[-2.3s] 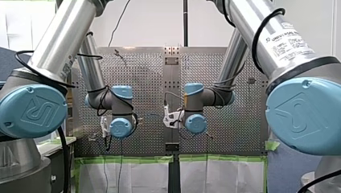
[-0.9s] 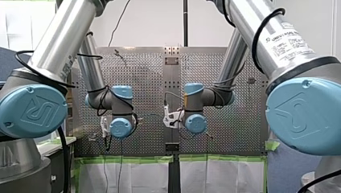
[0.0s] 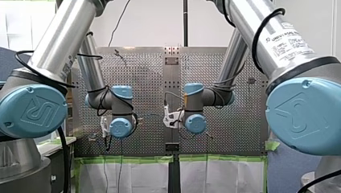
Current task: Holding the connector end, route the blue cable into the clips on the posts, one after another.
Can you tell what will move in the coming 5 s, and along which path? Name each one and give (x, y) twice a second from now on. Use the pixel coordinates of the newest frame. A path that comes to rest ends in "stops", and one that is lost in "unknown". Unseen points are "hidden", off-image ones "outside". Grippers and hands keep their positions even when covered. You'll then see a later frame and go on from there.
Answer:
blue cable: (124, 133) (124, 133) (124, 133) (124, 134) (124, 135) (122, 139) (119, 142) (122, 139) (121, 131) (119, 121) (120, 111)
robot's left gripper: (134, 118) (134, 118) (134, 118) (134, 117) (135, 117) (133, 121) (130, 133) (134, 131) (130, 123) (129, 109) (129, 89)
robot's right gripper: (182, 114) (182, 114) (182, 114) (182, 114) (177, 124) (177, 126) (177, 126) (181, 125) (173, 108) (166, 85) (168, 81)

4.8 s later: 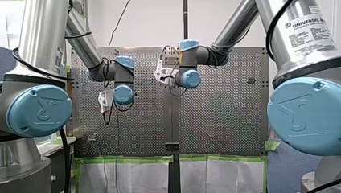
blue cable: (118, 116) (118, 106) (112, 99) (103, 93) (107, 93) (103, 92) (97, 92) (91, 93) (94, 94) (98, 95) (100, 96)
robot's left gripper: (129, 98) (130, 76) (123, 60) (117, 50) (115, 46) (109, 48) (105, 47) (105, 51) (107, 54) stops
robot's right gripper: (168, 77) (167, 84) (164, 76) (160, 64) (156, 56) (153, 55) (149, 57) (145, 50) (144, 59) (147, 62) (148, 62)

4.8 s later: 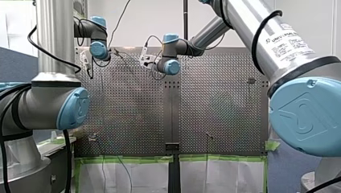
blue cable: (101, 95) (98, 96) (94, 96) (90, 96) (88, 96) (89, 98) (90, 98) (91, 98) (89, 98) (87, 97) (87, 96)
robot's right gripper: (147, 63) (147, 61) (149, 58) (153, 58) (153, 57) (152, 57) (151, 57) (147, 56) (146, 57) (147, 59) (148, 60)

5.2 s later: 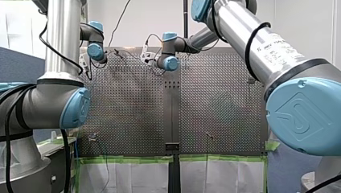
blue cable: (87, 96) (95, 97) (104, 98) (107, 98) (107, 97) (110, 97) stops
robot's left gripper: (104, 58) (105, 62) (105, 66) (107, 61) (108, 50) (115, 48) (114, 51) (114, 50) (114, 50) (121, 50) (126, 53)

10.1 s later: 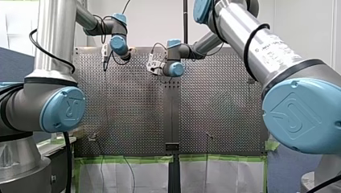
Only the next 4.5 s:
blue cable: (107, 99) (106, 99) (106, 98) (105, 96) (104, 94) (103, 92) (102, 91) (101, 89) (101, 86) (100, 83)
robot's left gripper: (128, 56) (131, 61) (134, 64) (139, 72) (141, 83) (145, 86) (148, 93) (151, 97) (156, 105) (166, 118)
robot's right gripper: (154, 70) (157, 73) (162, 80) (164, 85) (168, 92) (174, 103) (179, 112) (185, 119) (190, 123) (196, 127)

